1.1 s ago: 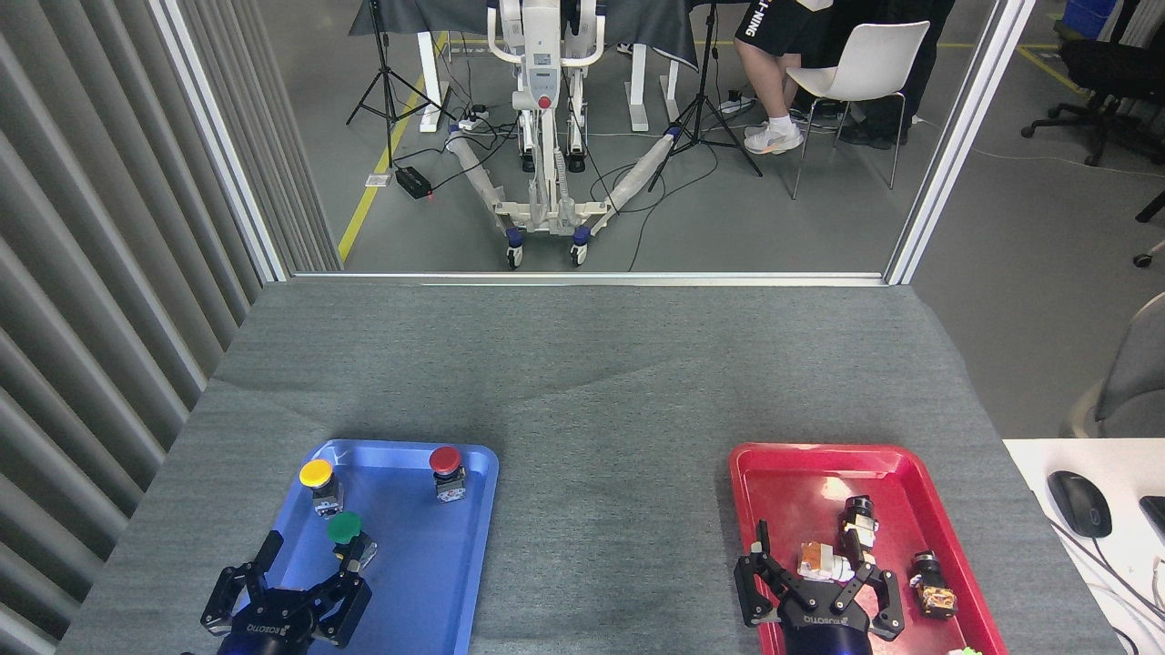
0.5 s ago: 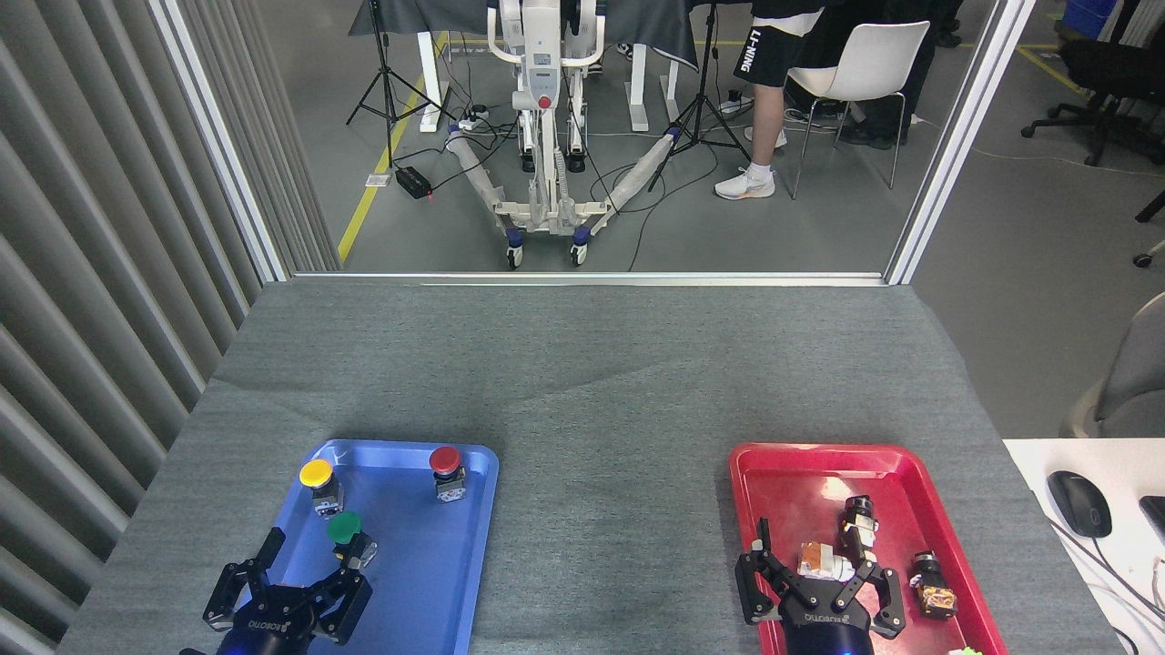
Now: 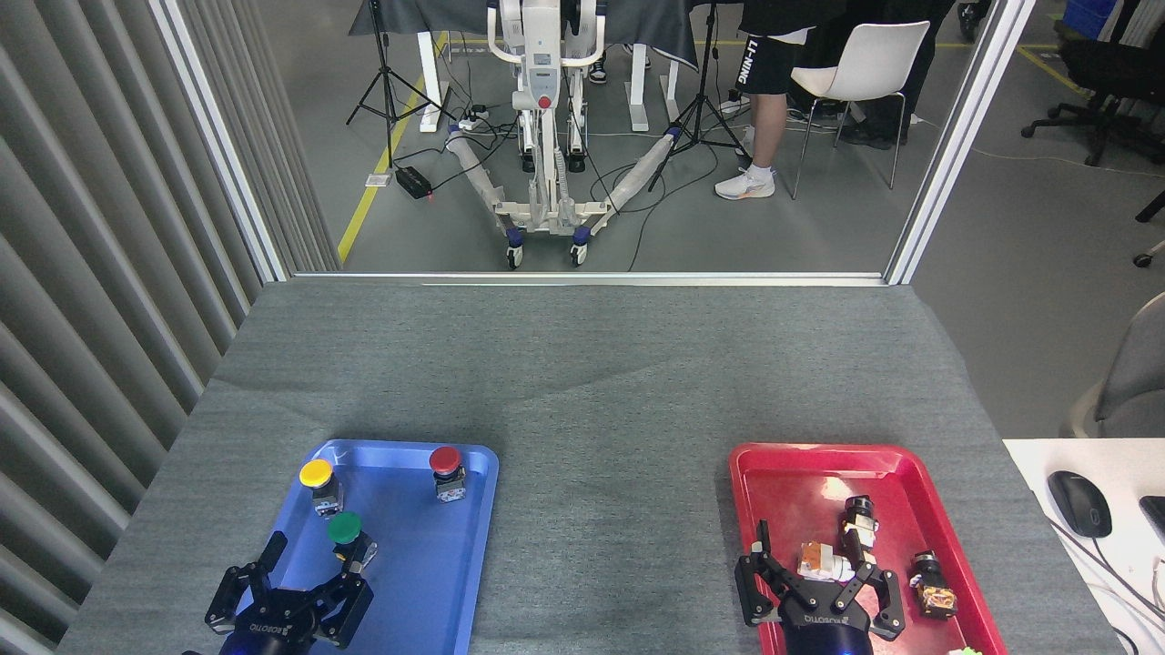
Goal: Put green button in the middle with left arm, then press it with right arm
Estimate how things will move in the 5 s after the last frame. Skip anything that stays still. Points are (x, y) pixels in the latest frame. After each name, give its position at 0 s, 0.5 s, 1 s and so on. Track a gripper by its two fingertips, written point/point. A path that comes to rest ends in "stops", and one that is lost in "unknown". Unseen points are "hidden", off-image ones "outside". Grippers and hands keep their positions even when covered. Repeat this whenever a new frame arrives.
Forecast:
green push button: (351, 539) (351, 539) (351, 539) (351, 539) (351, 539) (350, 538) (361, 529) (467, 502) (574, 523) (590, 532) (599, 534)
robot's left gripper: (283, 527)/(355, 532) (286, 528)/(358, 536) (285, 534)/(357, 540) (283, 538)/(354, 545) (298, 532)/(361, 550) (319, 522)/(375, 537) (353, 534)/(353, 534) (485, 498)/(485, 498) (586, 520)/(586, 520) (591, 529)/(605, 541) (576, 516)/(630, 558)
robot's right gripper: (846, 528)/(764, 521) (846, 529)/(764, 522) (845, 527)/(763, 520) (842, 519)/(760, 512) (869, 541)/(785, 531) (852, 530)/(767, 525) stops

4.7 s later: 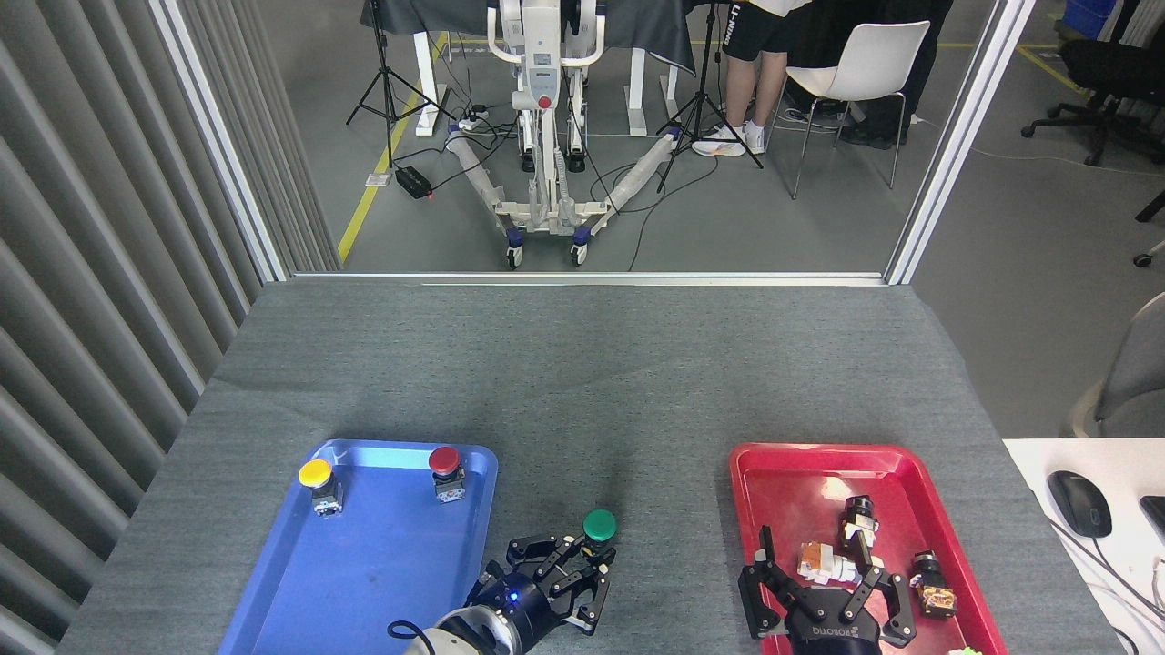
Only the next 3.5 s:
robot's left gripper: (572, 519)/(624, 561) (577, 511)/(632, 554) (395, 514)/(468, 524) (304, 529)/(382, 532) stops
robot's right gripper: (851, 531)/(766, 528) (850, 534)/(766, 531) (810, 529)/(730, 530) (696, 495)/(658, 499) (589, 492)/(589, 492) (583, 513)/(583, 513) (594, 499)/(588, 500) (755, 496)/(679, 500)

